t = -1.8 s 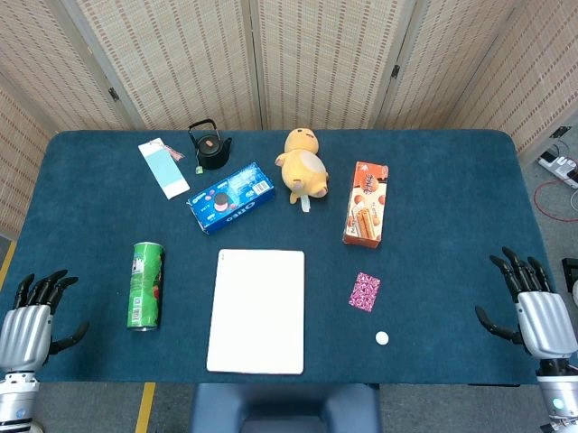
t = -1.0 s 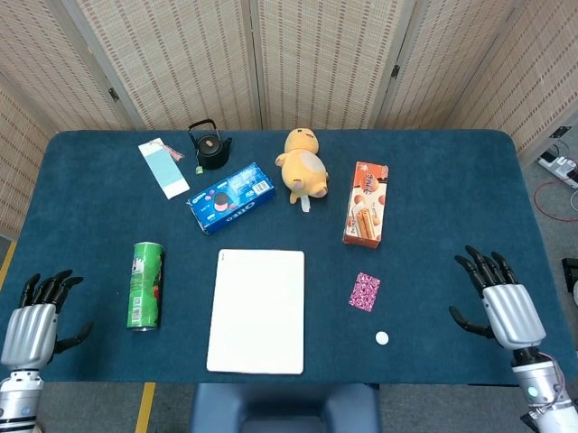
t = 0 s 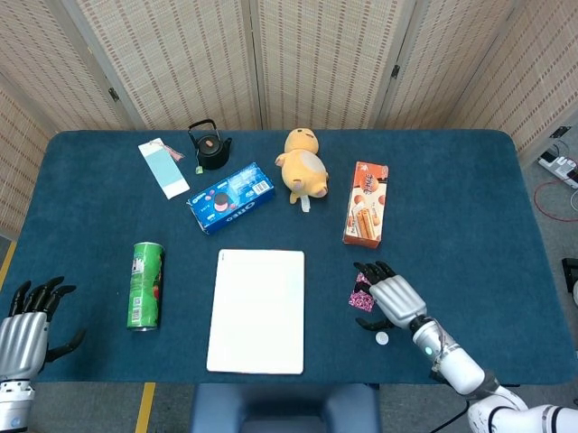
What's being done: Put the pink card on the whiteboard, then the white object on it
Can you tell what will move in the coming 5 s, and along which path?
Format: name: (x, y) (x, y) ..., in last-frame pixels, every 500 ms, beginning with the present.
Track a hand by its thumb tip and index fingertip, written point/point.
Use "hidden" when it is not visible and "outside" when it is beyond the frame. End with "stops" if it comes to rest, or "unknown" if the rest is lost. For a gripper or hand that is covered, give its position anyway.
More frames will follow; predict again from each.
pink patterned card: (365, 292) (365, 292) (365, 292) (365, 292) (367, 294) (379, 295) (389, 296) (389, 296) (385, 299) stops
right robot hand: (357, 319)/(356, 289) (345, 320)/(348, 294) (347, 321)/(349, 296) (347, 321)/(349, 295) (349, 321)/(351, 297) (367, 319)/(371, 294) (393, 310)/(400, 286) (395, 300)/(403, 280) (381, 300)/(390, 280) (375, 308)/(383, 282) (376, 315)/(385, 279)

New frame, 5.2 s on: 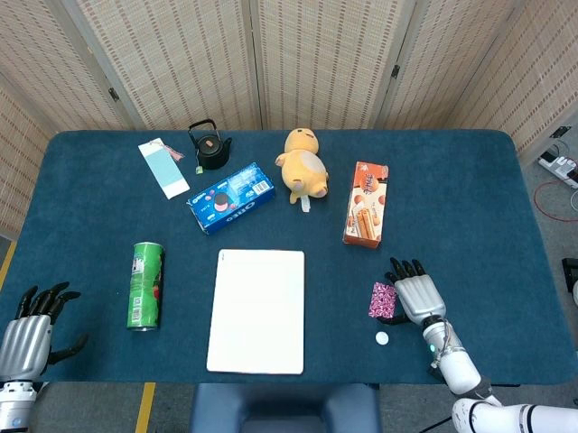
pink patterned card: (383, 300) (382, 301) (382, 301) (382, 301) (382, 301) (382, 301) (381, 300) (365, 299) (309, 290) (278, 284) (269, 285)
right robot hand: (377, 318)/(387, 277) (387, 321)/(385, 276) (381, 320)/(382, 277) (381, 322)/(382, 279) (381, 322)/(383, 281) (381, 321)/(384, 281) (380, 318)/(383, 281) (364, 313)/(366, 282) (311, 304)/(306, 270) (283, 301)/(274, 264) (288, 303)/(273, 260)

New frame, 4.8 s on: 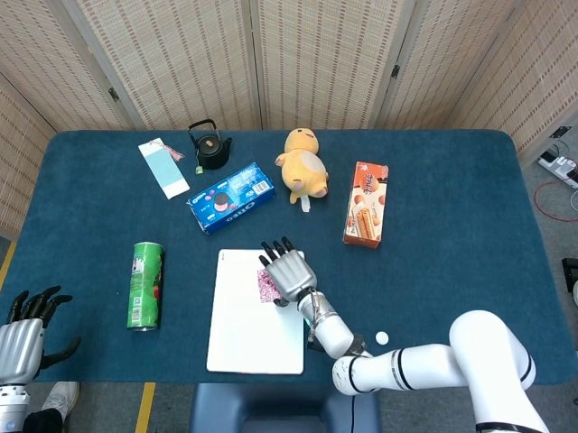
small white disc: (382, 338) hidden (382, 338) (382, 338) (382, 338) (381, 337) (381, 336) (343, 304) (297, 289) (275, 285) (273, 283)
left robot hand: (79, 338)/(71, 298) (84, 336)/(76, 295) (90, 335)/(83, 293) (93, 334)/(87, 292) (93, 335)/(87, 292) (91, 335)/(85, 293) (90, 336)/(84, 293) (89, 334)/(82, 293) (85, 335)/(77, 294) (79, 337)/(72, 296) (80, 335)/(72, 294)
right robot hand: (275, 300)/(260, 257) (307, 307)/(293, 265) (353, 332)/(340, 297) (381, 353)/(370, 322) (386, 353)/(376, 323) (383, 347)/(375, 322) (381, 344)/(375, 323) (346, 313)/(337, 291) (300, 297)/(290, 275) (276, 293)/(264, 271) (286, 285)/(271, 257)

